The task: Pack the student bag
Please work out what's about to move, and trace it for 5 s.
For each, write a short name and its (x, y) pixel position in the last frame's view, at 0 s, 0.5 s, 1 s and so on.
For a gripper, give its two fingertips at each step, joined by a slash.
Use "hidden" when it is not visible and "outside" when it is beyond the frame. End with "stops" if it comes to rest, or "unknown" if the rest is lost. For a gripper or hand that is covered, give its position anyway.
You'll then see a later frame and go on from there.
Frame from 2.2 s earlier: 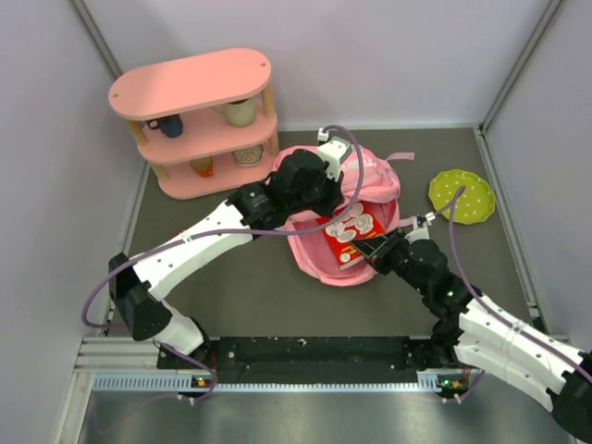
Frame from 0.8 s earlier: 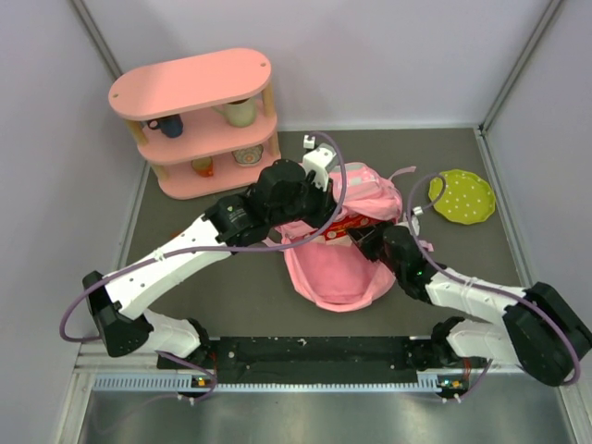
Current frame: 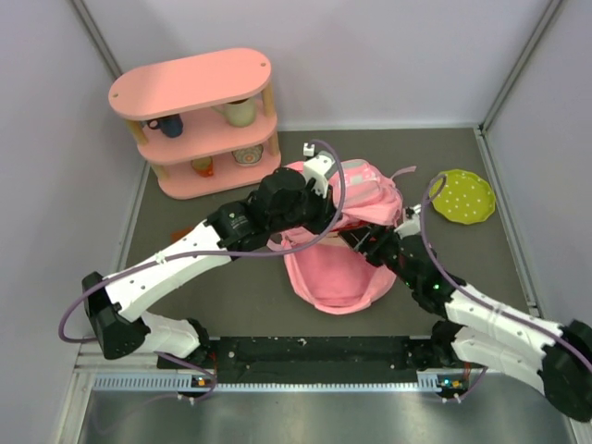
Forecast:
pink backpack: (339, 233) (358, 250) (355, 241) (354, 239) (355, 241) (353, 240) (350, 239) (337, 232) stops
red book: (348, 216) (364, 237) (360, 232) hidden hidden hidden hidden hidden hidden hidden hidden
robot's left gripper: (339, 214)/(339, 214) (352, 232)/(352, 232) (337, 216)/(337, 216) (331, 220)/(331, 220) (288, 224)/(315, 242) (263, 210)/(288, 208) (294, 215)/(311, 211) (290, 231)/(307, 229) (292, 258)/(314, 260) (278, 255)/(304, 255) (287, 257)/(305, 254)
robot's right gripper: (340, 232)/(353, 242) (362, 266)/(377, 270) (345, 288)/(356, 281) (366, 292)/(378, 283) (407, 261)/(424, 274) (398, 265)/(420, 285) (381, 254)/(400, 274) (364, 228)/(387, 239) (369, 173)/(393, 183) (369, 243)/(386, 246) (327, 287)/(345, 292)

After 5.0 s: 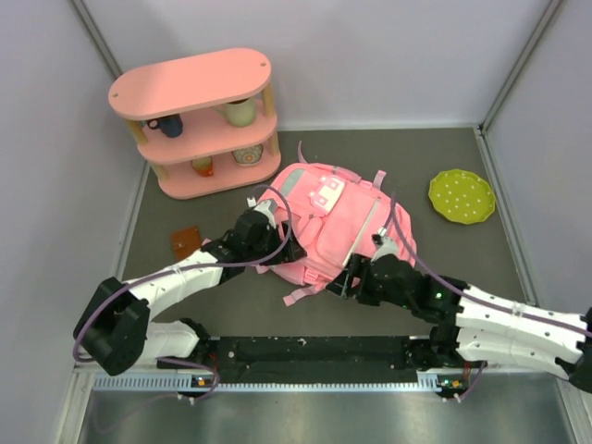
robot's left gripper: (286, 256)/(305, 253) (298, 253)/(298, 253) (299, 253)/(299, 253) (300, 252)/(300, 252) (300, 252)/(300, 252) (300, 251)/(300, 251) (300, 251)/(300, 251) (300, 250)/(300, 250) (300, 250)/(300, 250) (291, 247)/(291, 247) (289, 247)/(289, 247)
robot's right gripper: (328, 287)/(346, 291) (313, 277)/(327, 286) (313, 281)/(324, 289) (314, 274)/(321, 279) (314, 277)/(323, 282) (310, 278)/(318, 283) (311, 273)/(319, 280) (318, 272)/(321, 277) (324, 272)/(324, 272) (349, 285)/(349, 285) (348, 291)/(349, 291)

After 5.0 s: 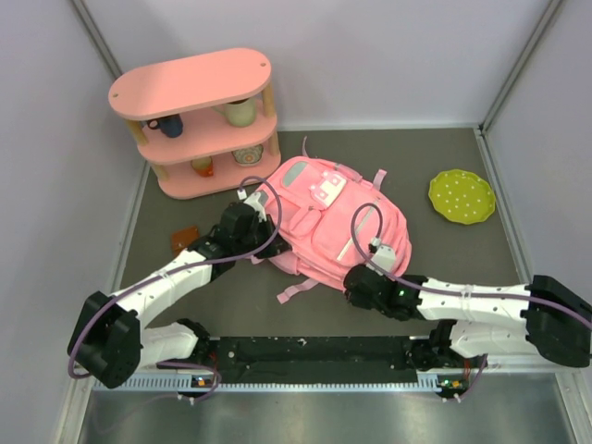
pink backpack: (333, 225) (332, 225) (331, 224) (331, 222) (330, 220) (330, 219) (324, 220) stops
robot's left gripper: (289, 246)/(289, 246) (289, 246)/(289, 246) (289, 246)/(289, 246) (288, 246)/(288, 246) (289, 244)/(289, 244) (289, 244)/(289, 244) (277, 237)/(277, 237) (275, 236)/(275, 236) (275, 236)/(275, 236) (275, 235)/(275, 235) (271, 233)/(271, 233)
robot's right gripper: (347, 292)/(350, 293) (341, 291)/(350, 293) (335, 284)/(350, 289) (333, 283)/(344, 288) (336, 277)/(340, 279) (341, 275)/(341, 275) (364, 286)/(364, 286) (359, 288)/(371, 289) (332, 289)/(349, 291) (340, 285)/(340, 285) (353, 285)/(353, 285)

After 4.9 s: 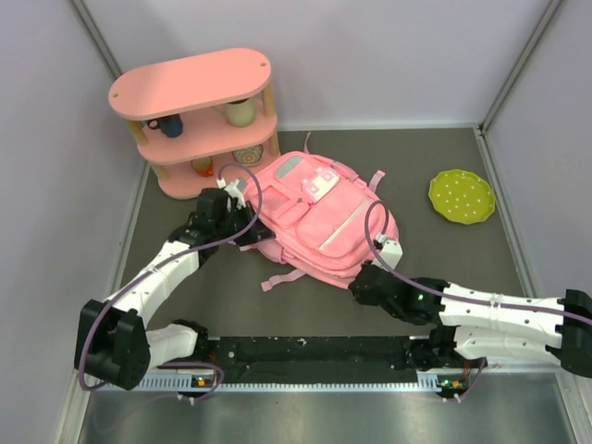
pink backpack: (321, 220) (319, 220) (309, 222) (308, 224) (306, 225) (297, 228) (293, 231) (293, 236) (292, 244) (293, 252) (320, 250)
robot's left gripper: (272, 234)/(272, 234) (251, 233)/(272, 226) (277, 285)/(296, 274) (296, 281)/(304, 276) (289, 269)/(289, 269) (274, 269)/(274, 269) (252, 271)/(260, 265) (246, 282)/(261, 271) (250, 298)/(264, 285) (255, 298)/(263, 291) (290, 275)/(291, 275)
robot's right gripper: (352, 286)/(352, 286) (349, 287)/(349, 287) (324, 299)/(324, 299) (315, 305)/(315, 305) (322, 296)/(322, 296) (324, 297)/(324, 297) (300, 316)/(300, 316) (300, 318)/(300, 318) (289, 337)/(289, 337) (290, 327)/(290, 327) (297, 330)/(297, 330)

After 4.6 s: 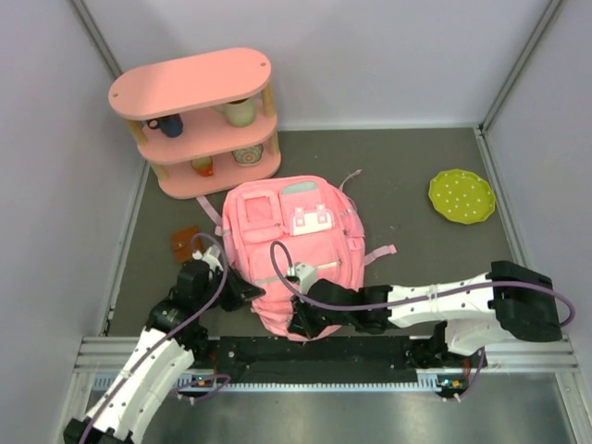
pink backpack: (293, 254) (328, 249) (332, 242) (319, 238) (313, 238) (312, 239) (312, 237) (312, 236) (312, 235) (315, 234) (324, 232)
robot's left gripper: (262, 294)/(263, 293) (294, 269)/(295, 269) (271, 260)/(273, 259) (253, 262)/(274, 255) (257, 299)/(272, 286) (268, 294)/(268, 294) (265, 291)/(265, 291) (263, 287)/(263, 287) (262, 283)/(264, 282) (263, 279)/(263, 279) (252, 264)/(275, 258)
robot's right gripper: (289, 328)/(289, 328) (297, 325)/(297, 325) (306, 303)/(306, 303) (297, 318)/(297, 318) (271, 313)/(271, 313) (273, 317)/(273, 317) (294, 322)/(294, 322) (316, 315)/(316, 315) (313, 308)/(313, 308) (300, 316)/(300, 316) (288, 312)/(288, 312)

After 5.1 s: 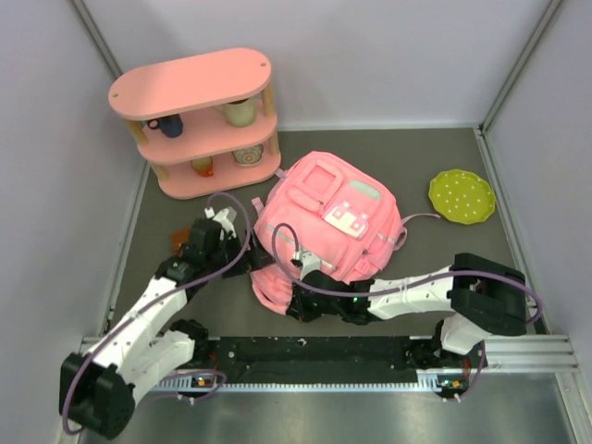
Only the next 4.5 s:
robot's left gripper: (250, 267)/(274, 260) (259, 291)/(276, 281) (268, 292)/(268, 292) (267, 288)/(267, 288) (254, 279)/(266, 272) (273, 276)/(277, 273) (279, 277)/(279, 277) (274, 263)/(274, 263) (266, 264)/(266, 264) (257, 262)/(257, 262)
robot's right gripper: (288, 312)/(288, 312) (287, 311)/(287, 311) (284, 312)/(284, 312) (303, 303)/(303, 303) (314, 304)/(314, 304) (304, 311)/(304, 311) (324, 315)/(324, 315) (321, 295)/(321, 295) (353, 295)/(353, 295) (363, 283)/(363, 283)

